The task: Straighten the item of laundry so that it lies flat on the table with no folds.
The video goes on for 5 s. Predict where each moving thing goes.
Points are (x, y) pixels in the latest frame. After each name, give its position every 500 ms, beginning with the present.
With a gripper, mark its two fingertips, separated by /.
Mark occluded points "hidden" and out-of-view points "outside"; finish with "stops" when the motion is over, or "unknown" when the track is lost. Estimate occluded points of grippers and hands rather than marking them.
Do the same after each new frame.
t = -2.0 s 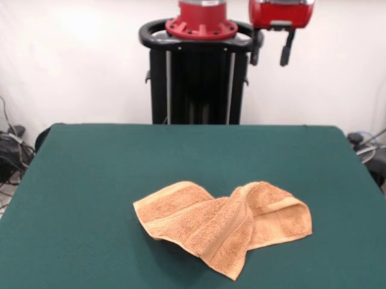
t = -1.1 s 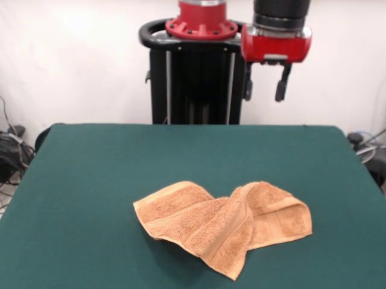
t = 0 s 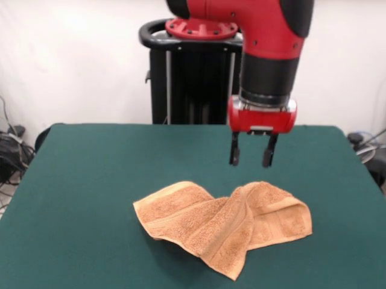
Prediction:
orange towel: (224, 222) (224, 222) (224, 222) (225, 223) (225, 224) (225, 224) (226, 223) (222, 215) (223, 192) (225, 177) (218, 178)
gripper: (264, 163)/(242, 163) (256, 187)/(234, 186) (252, 201)/(231, 200) (250, 211)/(229, 210) (249, 213)/(228, 213) (249, 213)/(228, 213) (239, 212)/(238, 212) (234, 204)/(234, 204) (237, 171)/(237, 171) (241, 146)/(241, 146) (229, 156)/(229, 156)

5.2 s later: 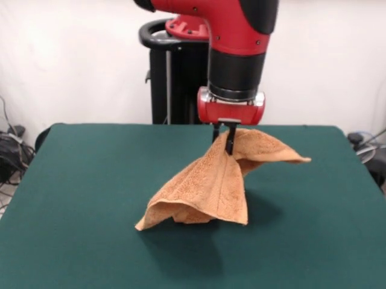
orange towel: (213, 179) (195, 149) (177, 131) (150, 130) (138, 121) (150, 100) (139, 87) (109, 83) (84, 76) (88, 72) (115, 98)
gripper: (224, 154)/(224, 154) (207, 118)/(207, 118) (194, 101)/(194, 101) (161, 99)/(161, 99) (150, 88)/(150, 88) (161, 68)/(161, 68) (164, 50)/(164, 50) (131, 47)/(131, 47) (105, 39)/(105, 39) (109, 34)/(109, 34) (121, 47)/(121, 47)

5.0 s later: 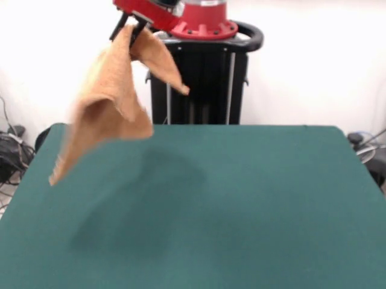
orange towel: (113, 95) (120, 126) (112, 138) (118, 140) (136, 141) (156, 142) (159, 146) (160, 147) (172, 145) (192, 148) (195, 155)
gripper: (121, 48)/(121, 48) (112, 72)/(112, 72) (111, 81)/(111, 81) (124, 85)/(124, 85) (151, 87)/(151, 87) (165, 89)/(163, 88) (172, 99)/(155, 90) (175, 98)/(159, 89) (188, 84)/(171, 75) (215, 72)/(198, 63) (225, 82)/(208, 75)

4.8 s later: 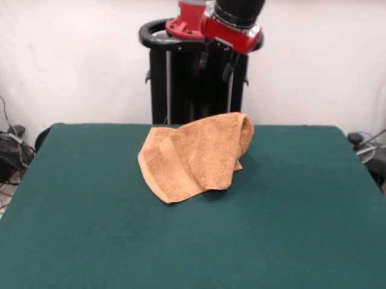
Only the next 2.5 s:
gripper: (223, 76)/(205, 68) (225, 95)/(207, 88) (224, 118)/(205, 111) (215, 124)/(196, 117) (202, 129)/(184, 121) (200, 139)/(183, 131)

